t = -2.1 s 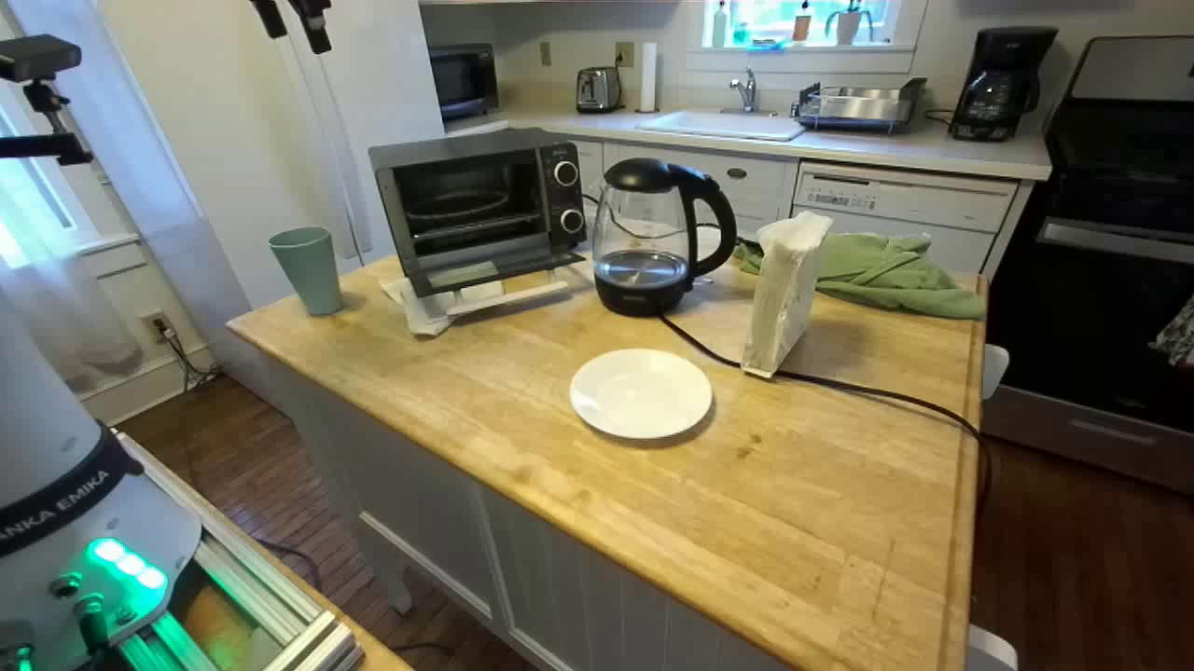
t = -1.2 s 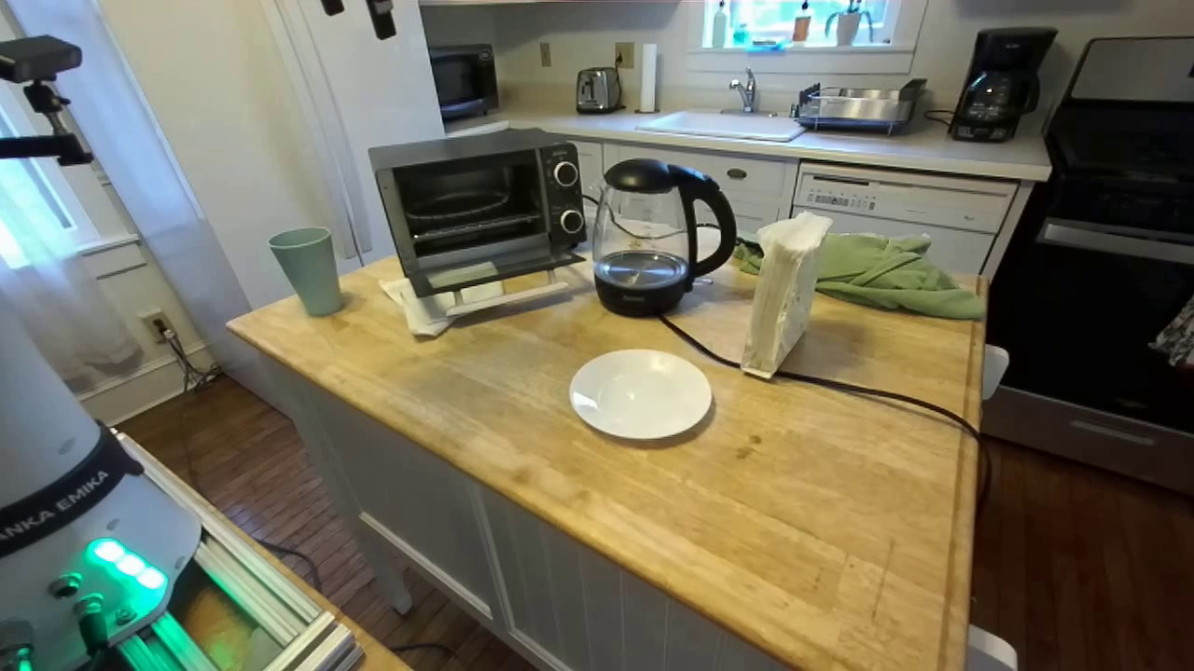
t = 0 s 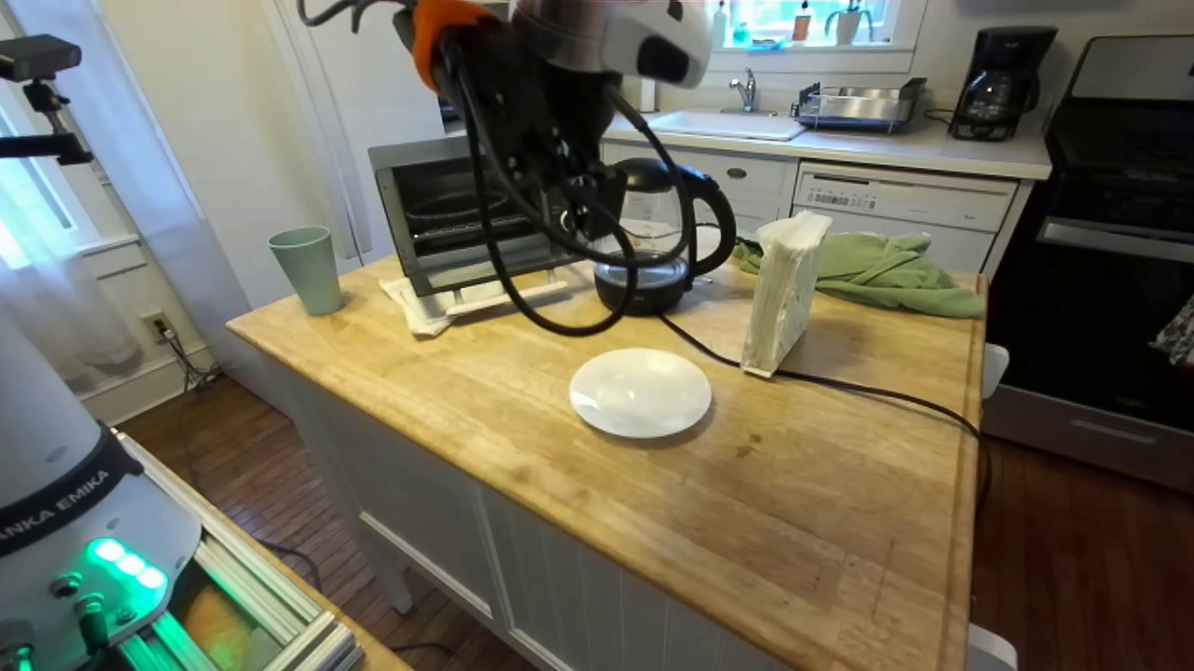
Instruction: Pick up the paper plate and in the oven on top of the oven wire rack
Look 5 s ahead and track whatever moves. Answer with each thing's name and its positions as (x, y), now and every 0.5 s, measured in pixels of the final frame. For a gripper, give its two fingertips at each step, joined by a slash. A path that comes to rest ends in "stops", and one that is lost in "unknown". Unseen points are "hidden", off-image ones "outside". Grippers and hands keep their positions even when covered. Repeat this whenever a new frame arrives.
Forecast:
gripper: (575, 253)/(527, 193) (592, 279)/(547, 219) (593, 287)/(549, 226) (653, 359)/(611, 292) (711, 411)/(664, 345) (721, 435)/(677, 368) (690, 438)/(649, 374) (690, 440)/(649, 376) (683, 440)/(645, 375) (682, 442)/(649, 386) (673, 431)/(654, 399)

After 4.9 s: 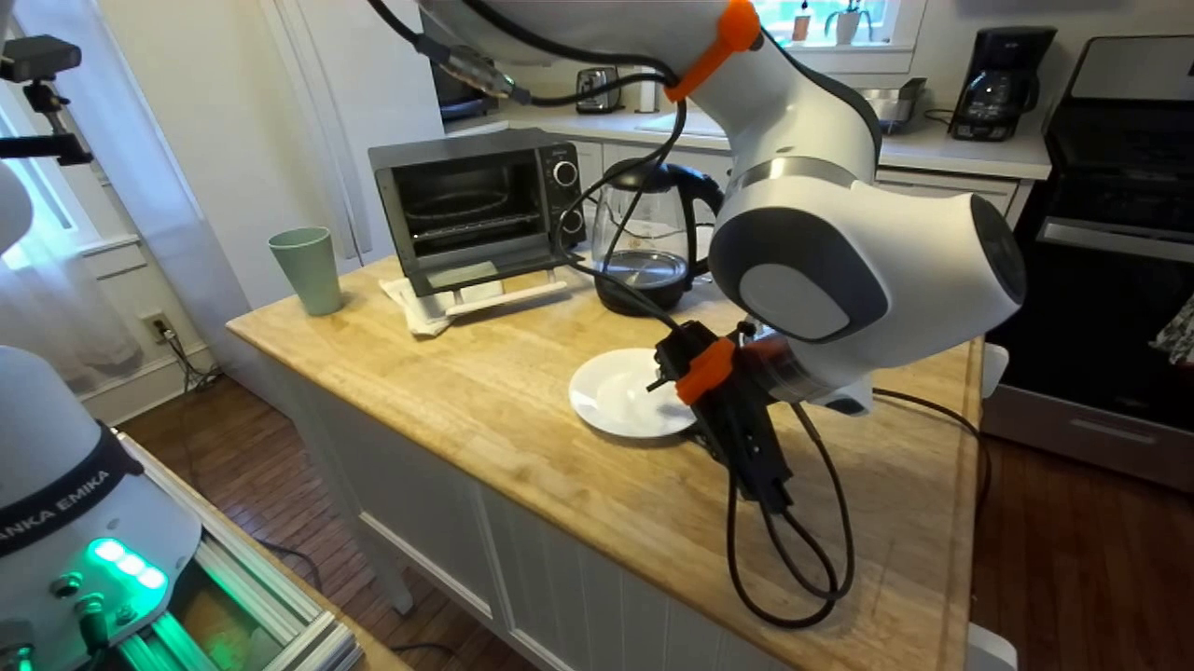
white paper plate: (640, 393) (624, 380) (614, 373) (565, 341) (529, 310) (496, 282) (463, 255) (446, 240) (446, 240) (441, 239) (431, 235)
gripper: (677, 435)/(653, 394) (662, 419)/(658, 410) (649, 401)/(646, 396) (603, 374)/(601, 368) (575, 348)/(573, 342) (543, 306)/(541, 301) (500, 269)/(498, 264) (479, 264)/(477, 259) (480, 265)/(478, 260) (480, 265)/(478, 260) (463, 257)/(461, 253)

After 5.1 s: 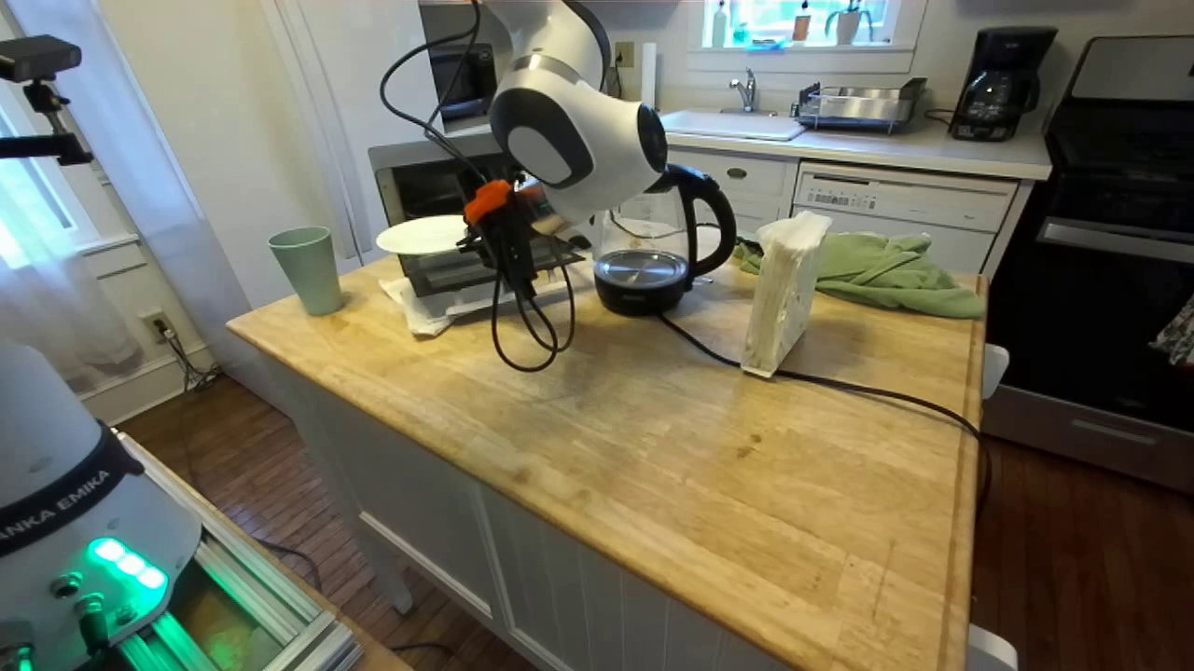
white paper plate: (429, 235) (457, 217) (465, 209) stops
gripper: (464, 254)/(462, 250) (485, 227)/(483, 222) (487, 224)/(484, 220) (483, 221)/(482, 217) (484, 223)/(482, 219) (484, 225)/(480, 213) (487, 226)/(475, 193) (489, 232)/(475, 187) (487, 228)/(474, 182) (487, 225)/(476, 178) (495, 223)/(484, 175)

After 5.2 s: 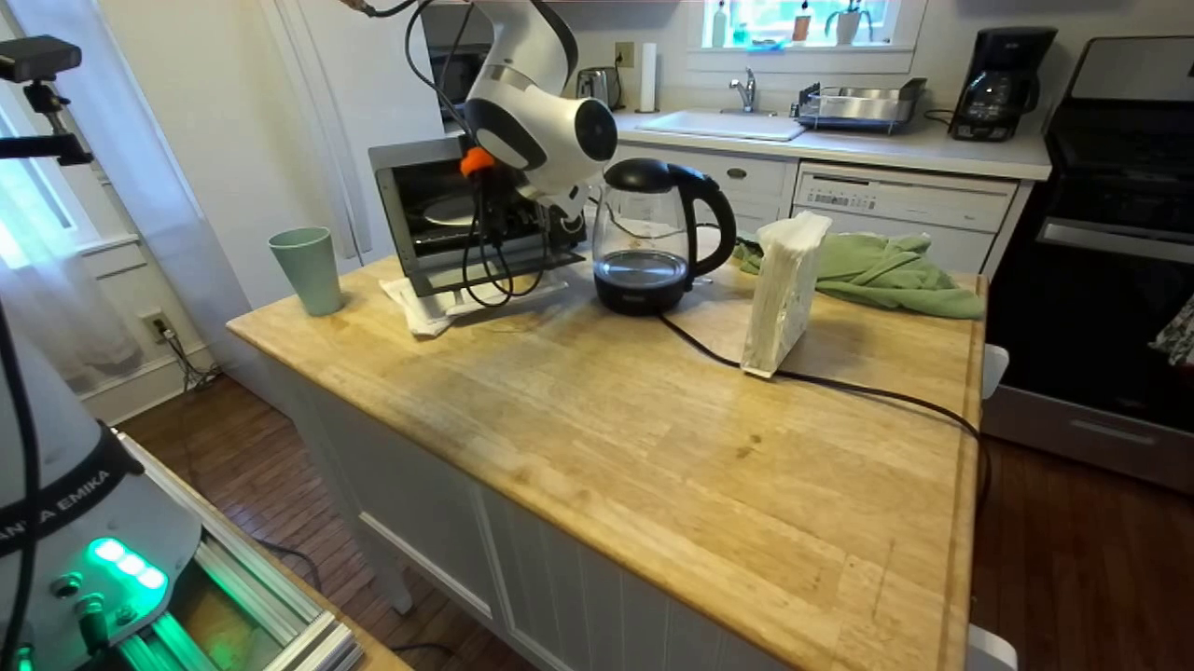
gripper: (498, 225)/(487, 176) (503, 226)/(492, 183) (516, 221)/(512, 203) (522, 226)/(522, 225) (515, 238)/(515, 238) (507, 236)/(507, 236) (503, 233)/(503, 233) (500, 232)/(500, 231) (490, 233)/(490, 233) (484, 233)/(484, 233) (477, 234)/(477, 234)

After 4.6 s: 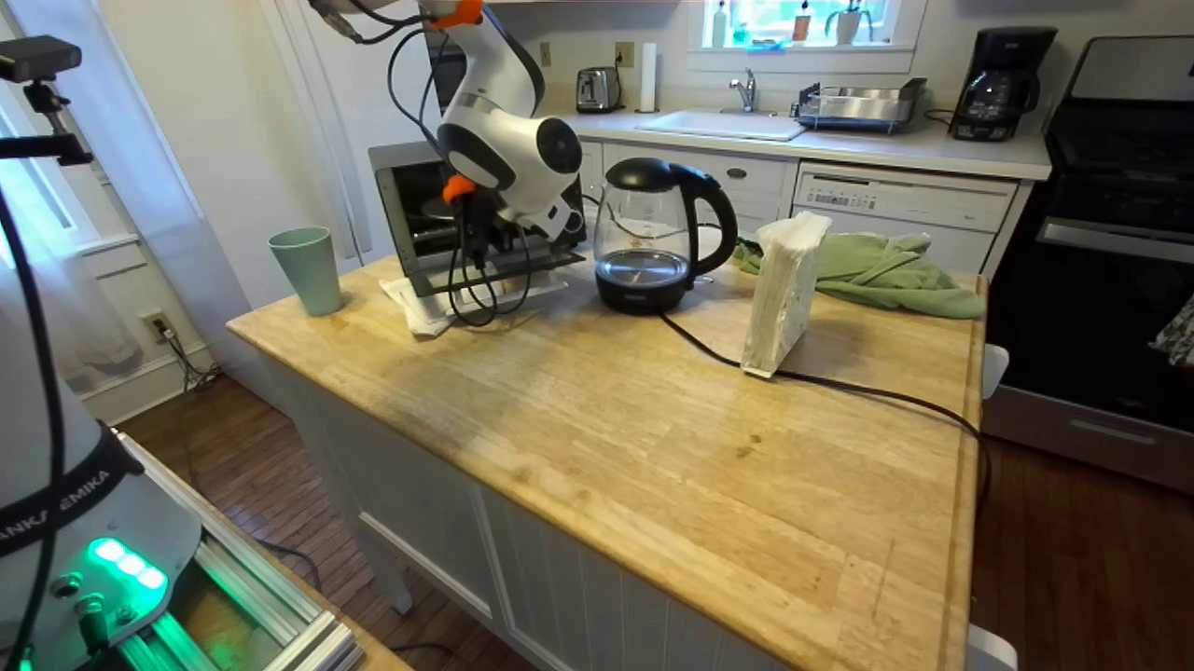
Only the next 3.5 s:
gripper: (483, 233)/(482, 233) (477, 235)/(477, 234) (476, 233)/(476, 233) (478, 234)/(478, 234) (486, 237)/(486, 236) (488, 239)/(487, 238) (471, 216)/(465, 206) (475, 179)/(436, 151)

